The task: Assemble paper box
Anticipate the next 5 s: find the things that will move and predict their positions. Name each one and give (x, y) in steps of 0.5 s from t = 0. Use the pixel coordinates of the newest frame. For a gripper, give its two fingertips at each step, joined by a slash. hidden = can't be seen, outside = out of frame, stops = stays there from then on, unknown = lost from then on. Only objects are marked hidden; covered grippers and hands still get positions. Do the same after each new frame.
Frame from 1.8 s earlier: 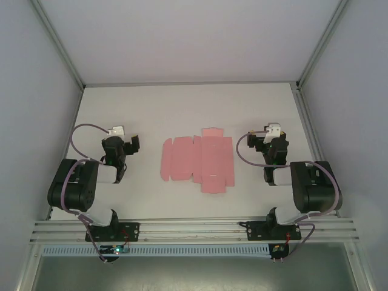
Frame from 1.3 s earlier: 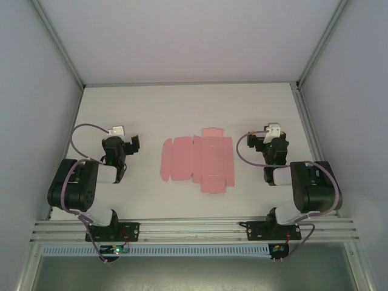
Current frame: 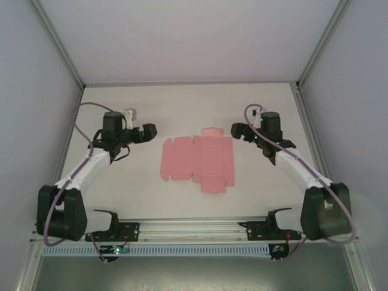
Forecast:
pink paper box: (199, 159) (199, 158) (202, 155) (201, 152) (202, 148) (204, 140) (205, 128) (203, 127) (207, 154) (207, 167) (204, 168)
robot's left gripper: (137, 128)/(154, 126) (158, 154)/(172, 151) (169, 155)/(179, 152) (173, 143)/(180, 141) (183, 140)/(184, 140) (185, 133)/(185, 133) (180, 127)/(180, 127) (163, 122)/(173, 124) (138, 122)/(160, 121) (157, 129)/(176, 129) (173, 135)/(187, 139)
robot's right gripper: (235, 124)/(254, 126) (217, 150)/(229, 151) (217, 147)/(228, 148) (217, 145)/(228, 147) (218, 145)/(229, 147) (235, 137)/(248, 138) (233, 138)/(237, 135) (236, 132)/(236, 132) (228, 138)/(228, 138) (221, 144)/(221, 144) (215, 140)/(215, 139)

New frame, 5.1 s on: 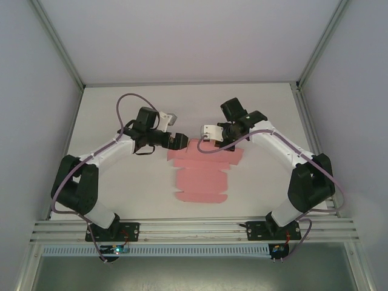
pink paper box: (204, 168) (202, 165) (199, 158) (197, 151) (194, 149) (194, 150) (194, 154) (203, 163) (206, 165) (208, 165) (210, 167)
robot's left gripper: (174, 137)/(189, 140) (176, 132)/(193, 135) (165, 132)/(183, 133) (139, 135)/(157, 132) (155, 139)/(170, 134) (172, 136)/(186, 137) (168, 136)/(184, 138) (147, 138)/(167, 138) (141, 143)/(160, 138) (168, 146)/(180, 148) (179, 150)/(188, 154)
robot's right gripper: (215, 140)/(215, 140) (214, 141)/(214, 141) (216, 132)/(216, 132) (222, 130)/(222, 130) (220, 131)/(220, 130) (219, 132)/(220, 132) (219, 134)/(219, 134) (214, 138)/(214, 138) (213, 139)/(213, 139) stops

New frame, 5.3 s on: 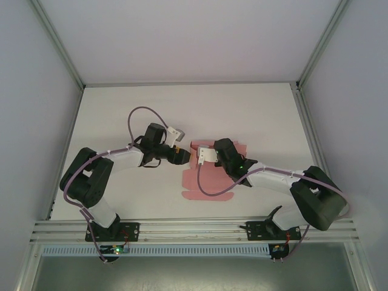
pink paper box: (211, 168) (210, 169) (207, 169) (206, 167) (205, 165) (203, 164) (201, 164) (198, 164) (197, 163) stops
robot's left gripper: (184, 150)/(192, 155) (186, 148)/(197, 155) (190, 149)/(197, 153) (192, 149)/(193, 150) (188, 145)/(190, 146) (182, 147)/(189, 151) (181, 147)/(189, 150) (186, 143)/(188, 143) (186, 144)/(186, 144) (181, 141)/(182, 141) (182, 138)/(183, 138)
robot's right gripper: (216, 142)/(216, 142) (215, 143)/(215, 143) (214, 144)/(214, 144) (214, 143)/(214, 143) (213, 141)/(213, 141) (214, 142)/(214, 142) (214, 143)/(214, 143) (212, 142)/(212, 142) (214, 145)/(215, 140) (215, 139)/(230, 117) (206, 133)/(221, 114)

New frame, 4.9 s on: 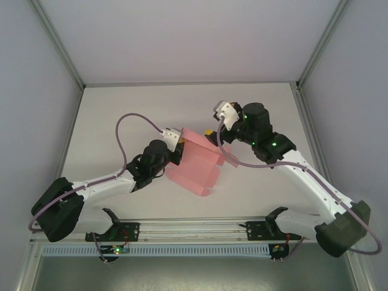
pink paper box: (197, 161) (193, 160) (190, 157) (187, 158) (189, 156) (189, 153) (188, 151) (187, 149) stops
robot's left gripper: (182, 138)/(183, 138) (180, 141)/(180, 141) (174, 135)/(174, 135) (170, 139)/(171, 139) (170, 136)/(170, 136) (178, 133)/(178, 133) (180, 128)/(180, 128) (172, 127)/(172, 127) (171, 128)/(171, 129) (171, 133)/(171, 133) (168, 130)/(169, 130)
robot's right gripper: (207, 127)/(223, 107) (203, 139)/(217, 120) (219, 134)/(237, 115) (210, 149)/(223, 129) (222, 148)/(233, 129) (218, 140)/(218, 140) (213, 144)/(217, 136) (217, 128)/(231, 109) (206, 137)/(218, 117) (196, 122)/(215, 105) (211, 130)/(232, 113)

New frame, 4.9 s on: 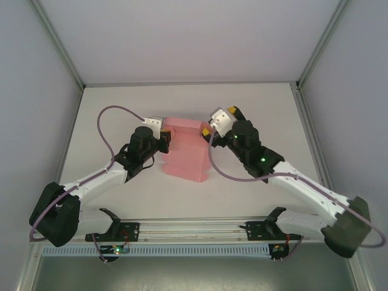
pink paper box: (186, 149) (188, 147) (189, 146) (189, 143) (189, 143) (189, 146) (186, 149) (186, 148) (191, 141) (195, 140) (195, 141)
robot's left gripper: (170, 130)/(170, 130) (168, 129)/(168, 129) (171, 130)/(171, 130) (168, 129)/(168, 129) (164, 131)/(164, 131) (168, 135)/(169, 135) (169, 135)/(169, 135) (169, 134)/(169, 134) (170, 133)/(170, 133) (172, 132)/(172, 132) (170, 138)/(170, 138)
robot's right gripper: (207, 124)/(227, 108) (220, 140)/(240, 125) (208, 133)/(227, 121) (206, 128)/(228, 119) (229, 126)/(251, 118) (224, 127)/(238, 121) (209, 136)/(215, 127) (196, 135)/(202, 127) (203, 119)/(204, 118) (210, 115)/(210, 115) (199, 123)/(206, 118)

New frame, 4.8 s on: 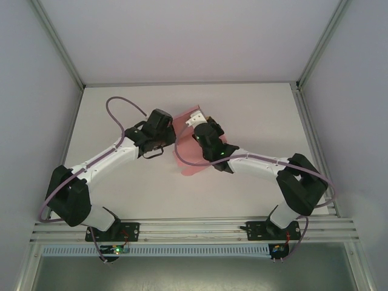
pink paper box: (196, 140) (194, 143) (191, 147) (195, 145) (200, 137) (198, 139) (194, 144) (193, 145) (195, 144) (200, 142) (200, 140)
robot's left gripper: (172, 134)/(172, 134) (168, 136)/(168, 136) (168, 136)/(168, 136) (170, 137)/(170, 137) (174, 133)/(174, 133) (175, 131)/(175, 131) (172, 135)/(172, 135) (171, 135)/(171, 135) (175, 128)/(175, 128) (178, 130)/(178, 130) (176, 126)/(176, 126)
robot's right gripper: (206, 117)/(208, 116) (195, 126)/(207, 116) (198, 128)/(208, 117) (200, 119)/(204, 116) (207, 108)/(208, 107) (206, 107)/(209, 104) (199, 125)/(217, 109) (211, 123)/(231, 110) (205, 128)/(222, 119) (212, 118)/(214, 117) (213, 114)/(214, 114)

